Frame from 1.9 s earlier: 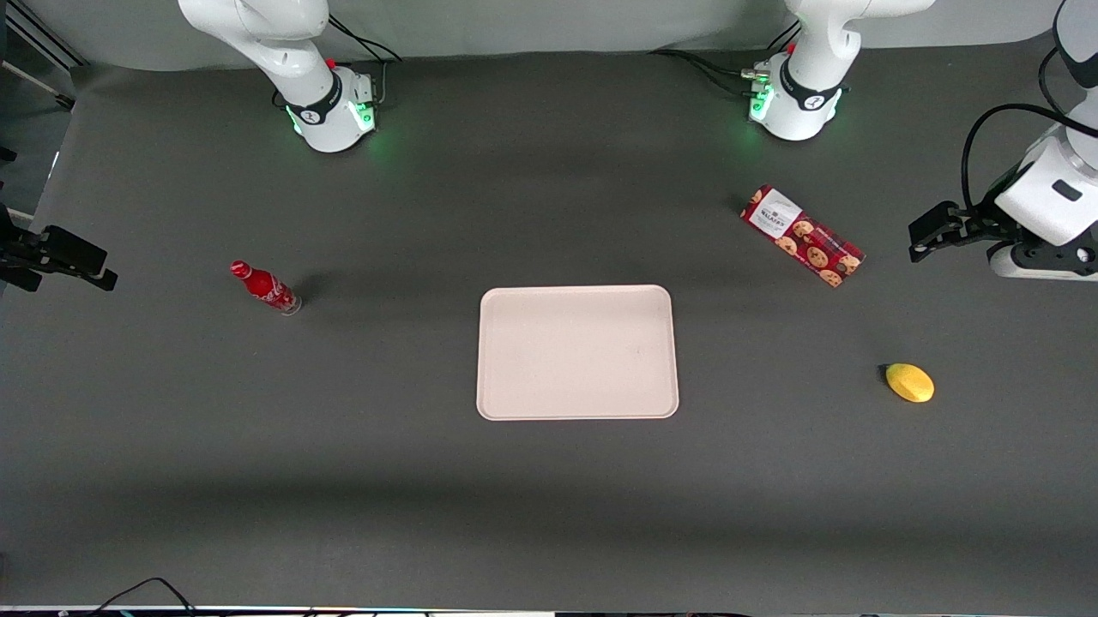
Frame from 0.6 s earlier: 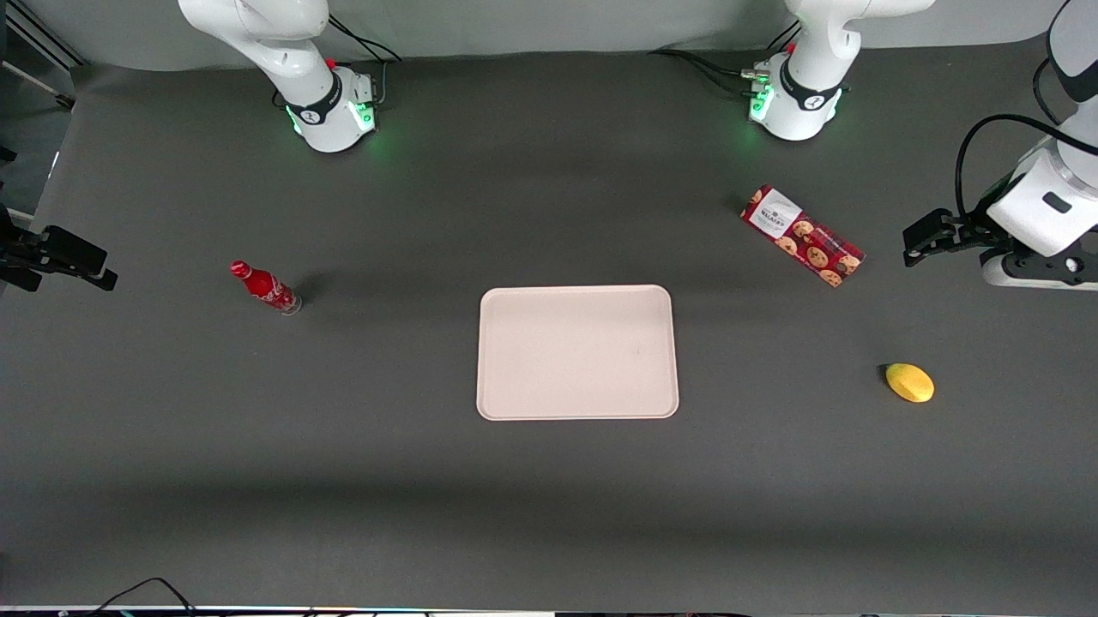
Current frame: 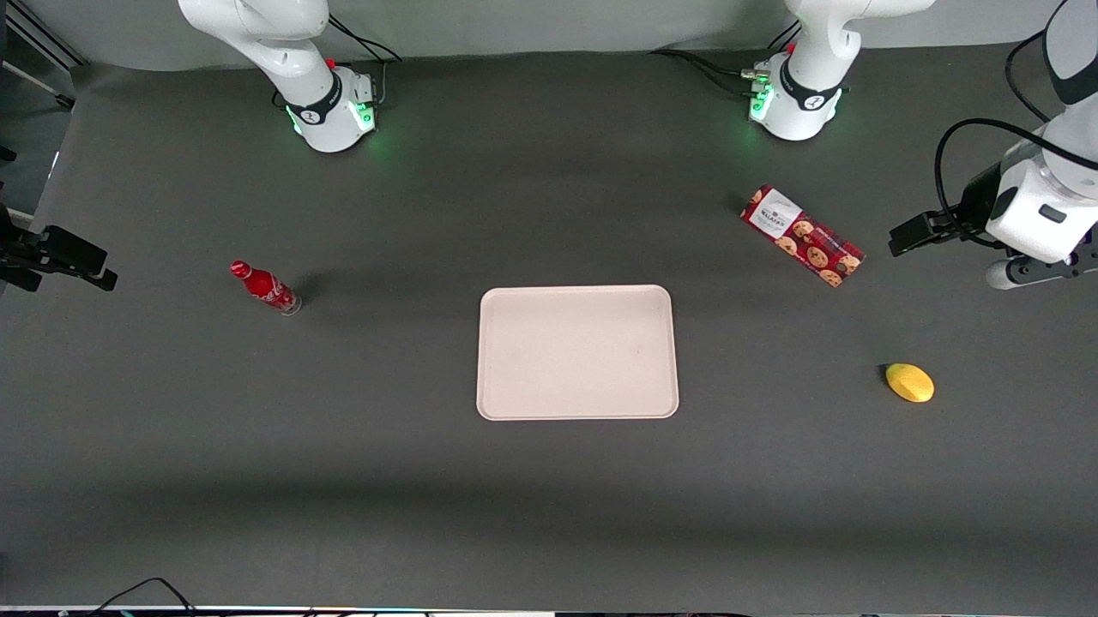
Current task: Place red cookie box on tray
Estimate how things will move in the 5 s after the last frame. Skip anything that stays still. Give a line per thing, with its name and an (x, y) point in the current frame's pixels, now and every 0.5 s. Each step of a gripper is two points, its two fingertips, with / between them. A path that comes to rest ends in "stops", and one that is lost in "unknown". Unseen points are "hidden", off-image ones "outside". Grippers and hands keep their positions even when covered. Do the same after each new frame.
red cookie box: (803, 236) (803, 236) (803, 236) (803, 236) (803, 236) (803, 236) (803, 236) (803, 236) (802, 238) (801, 237) (832, 215)
gripper: (895, 249)/(959, 235) (879, 250)/(929, 221) (858, 254)/(901, 226) (832, 253)/(870, 226) (809, 241)/(843, 215) (796, 233)/(829, 208) (791, 238)/(824, 214) (787, 247)/(818, 223) (788, 244)/(802, 233) (793, 242)/(799, 237) (815, 220)/(823, 216)

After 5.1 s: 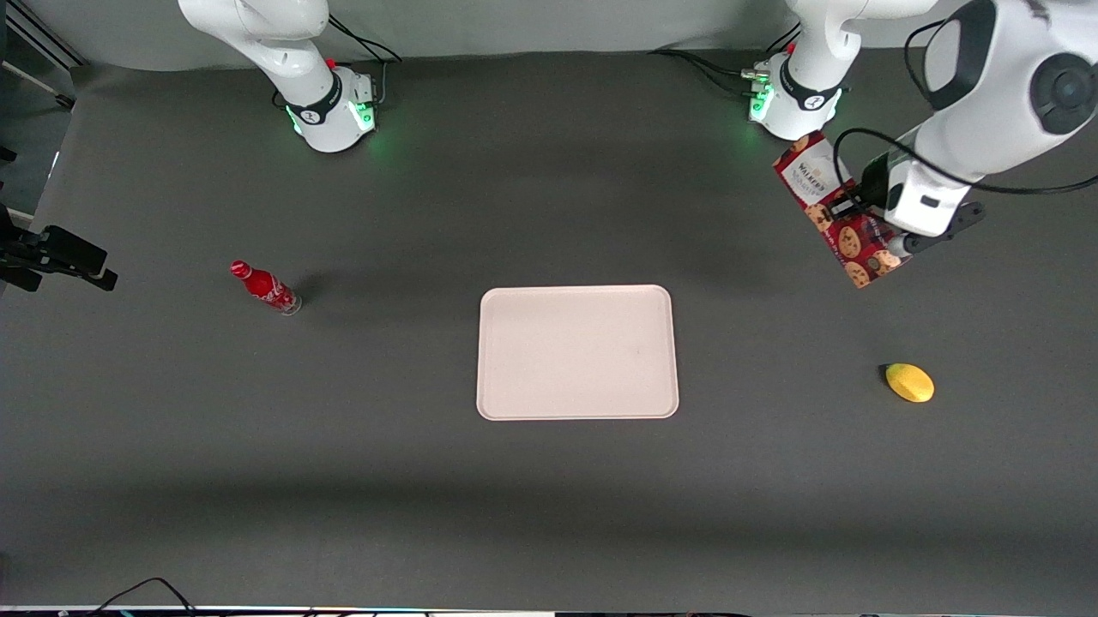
red cookie box: (841, 209) (846, 203) (727, 224) (676, 284) (666, 317) (658, 342) stops
gripper: (826, 215)/(835, 210) (834, 208)/(844, 204) (715, 226)/(726, 226) (669, 284)/(679, 285) (657, 332)/(666, 333) (651, 343)/(660, 343) (647, 343)/(657, 343) (631, 348)/(670, 347) (632, 352)/(678, 353) (654, 344)/(705, 347) (761, 264)/(829, 264)

